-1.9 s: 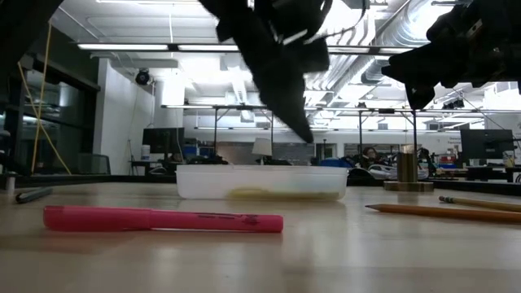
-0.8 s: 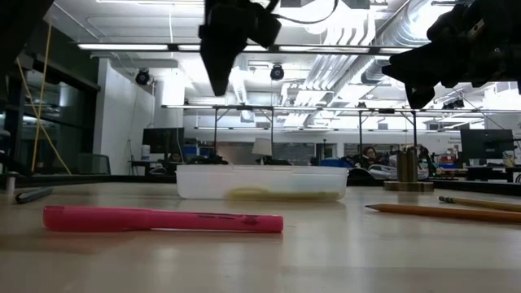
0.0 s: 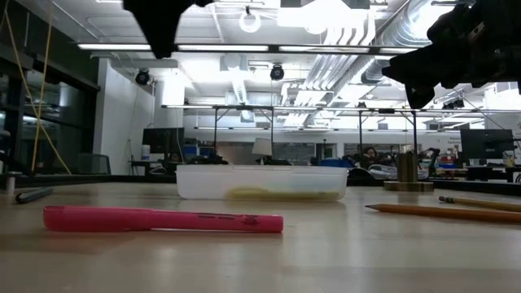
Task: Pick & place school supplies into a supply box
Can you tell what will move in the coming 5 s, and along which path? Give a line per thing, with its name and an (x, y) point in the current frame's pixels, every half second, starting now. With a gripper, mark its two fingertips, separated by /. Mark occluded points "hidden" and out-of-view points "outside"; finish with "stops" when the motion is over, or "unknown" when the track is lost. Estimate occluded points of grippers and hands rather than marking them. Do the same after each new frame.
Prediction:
dark grey pen: (34, 195) (34, 195) (34, 195) (34, 195) (34, 195) (34, 195) (34, 196) (33, 196) (71, 186) (104, 142) hidden
robot's left gripper: (159, 60)/(168, 58) (93, 69)/(110, 70) (29, 84)/(56, 89) (24, 125)/(57, 130) (18, 178)/(54, 179) (13, 202)/(50, 200) (34, 202)/(54, 201) (48, 200)/(54, 200) (83, 186)/(87, 185) (112, 142)/(115, 141) (154, 66)/(156, 63)

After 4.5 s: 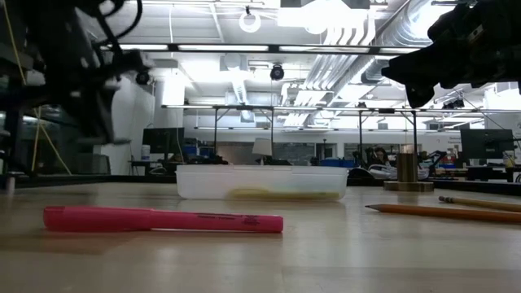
dark grey pen: (104, 142) hidden hidden hidden hidden hidden hidden hidden (242, 80) (252, 94) (253, 107)
robot's left gripper: (112, 142)/(115, 141) (154, 66)/(156, 63) outside outside outside outside outside (232, 9)/(233, 4) (249, 72)/(251, 68) (260, 92)/(261, 90) (265, 105)/(267, 104)

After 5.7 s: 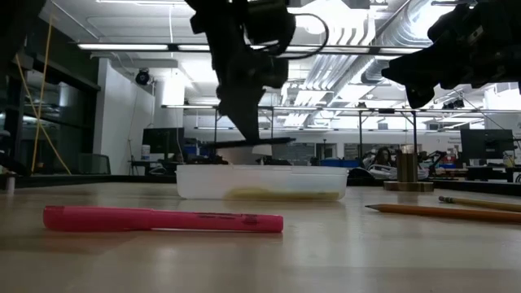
dark grey pen: (247, 143) (251, 173) hidden hidden hidden hidden hidden hidden hidden hidden hidden
robot's left gripper: (256, 143)/(257, 142) (261, 171)/(262, 170) (260, 184)/(260, 184) (260, 185)/(261, 184) (258, 185)/(263, 184) (259, 172)/(266, 170) (247, 123)/(254, 116) (195, 68)/(202, 56) (91, 38)/(95, 24) outside outside

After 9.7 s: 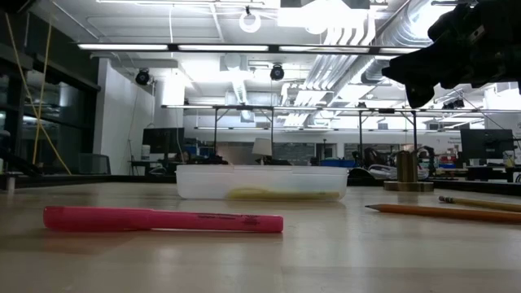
black pen: hidden hidden hidden hidden hidden hidden hidden (193, 17) (205, 55) (218, 82) (229, 83)
robot's left gripper: outside outside outside outside outside outside outside outside (211, 60)/(213, 58) (227, 72)/(229, 70) (237, 76)/(239, 74)

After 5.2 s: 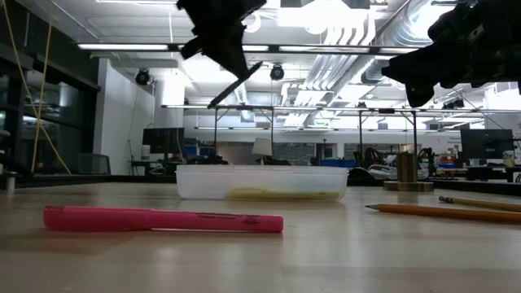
black pen: (235, 85) (245, 92) (251, 100) (255, 122) (261, 148) (264, 157) hidden hidden hidden hidden hidden
robot's left gripper: (246, 78)/(248, 77) (267, 93)/(268, 93) (265, 97)/(267, 96) (267, 114)/(268, 114) (273, 143)/(274, 143) (270, 165)/(271, 165) (263, 182)/(263, 182) (265, 183)/(266, 184) (262, 184)/(267, 187) (262, 181)/(268, 183) (262, 165)/(268, 166)

